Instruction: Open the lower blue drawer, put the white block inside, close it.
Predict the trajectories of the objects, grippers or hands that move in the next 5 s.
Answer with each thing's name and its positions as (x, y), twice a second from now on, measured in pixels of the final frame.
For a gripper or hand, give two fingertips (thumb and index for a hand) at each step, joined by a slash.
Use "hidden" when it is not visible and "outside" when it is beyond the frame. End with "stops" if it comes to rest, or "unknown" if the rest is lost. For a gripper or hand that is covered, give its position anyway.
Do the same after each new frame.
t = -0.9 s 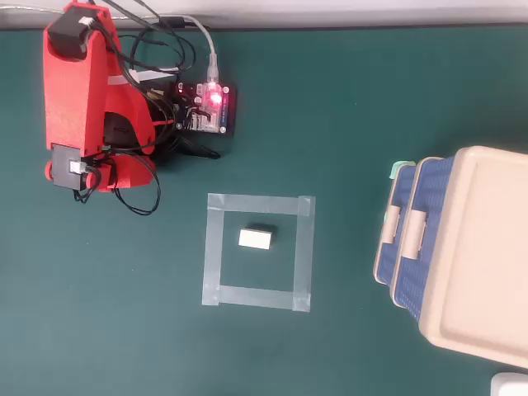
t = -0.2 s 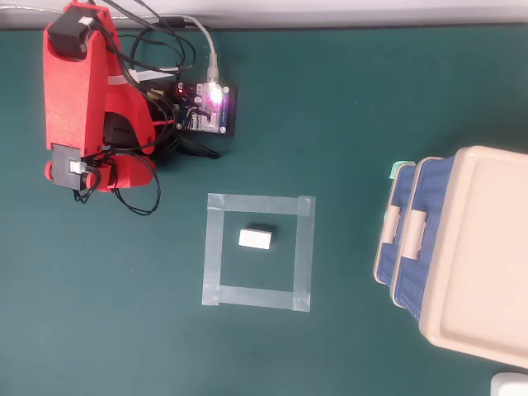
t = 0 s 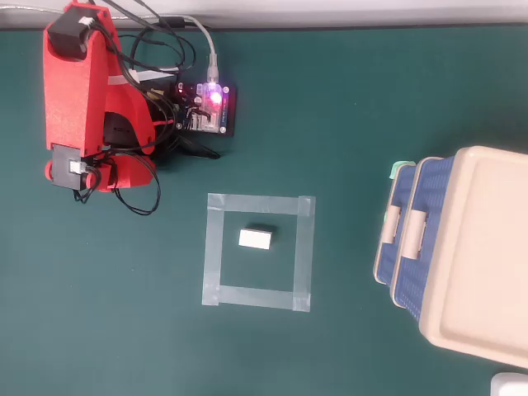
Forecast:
blue drawer with beige handle: (434, 230) (434, 230) (434, 230) (434, 230) (434, 230) (434, 230) (415, 227) (371, 220) stops
human hand: outside outside outside (12, 375)/(37, 372) (9, 385)/(44, 381) (32, 385)/(66, 388) outside outside outside outside outside
gripper: (133, 172)/(155, 170) (112, 192)/(137, 189) (245, 221)/(267, 217) (304, 209)/(315, 202) (368, 219)/(376, 220) (395, 218)/(403, 219) (379, 212)/(382, 213) (309, 218)/(314, 220) (252, 218)/(269, 215) (259, 263)/(266, 238) (254, 251)/(262, 230)

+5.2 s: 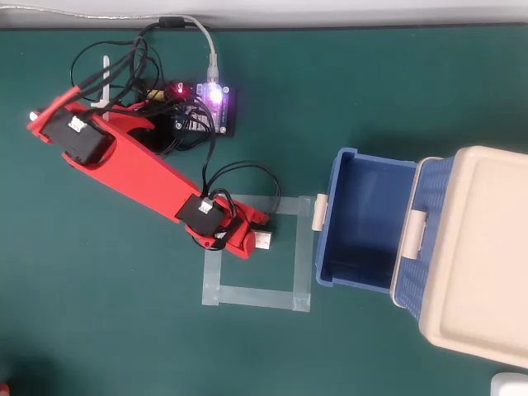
white block: (255, 238) (292, 233) (330, 227) (352, 225) (371, 224) (389, 224) hidden hidden hidden hidden hidden
blue drawer with beige handle: (368, 219) (368, 219) (368, 219) (368, 219) (368, 219) (368, 219) (393, 224) (419, 228) (434, 230) stops
gripper: (254, 248)/(261, 228) (258, 239)/(260, 233) (302, 235)/(309, 232) (366, 214)/(374, 213) (332, 212)/(353, 207) (291, 211)/(315, 208) (369, 215)/(394, 211) (236, 284)/(262, 297) (125, 202)/(149, 197) (134, 166)/(157, 161) unknown

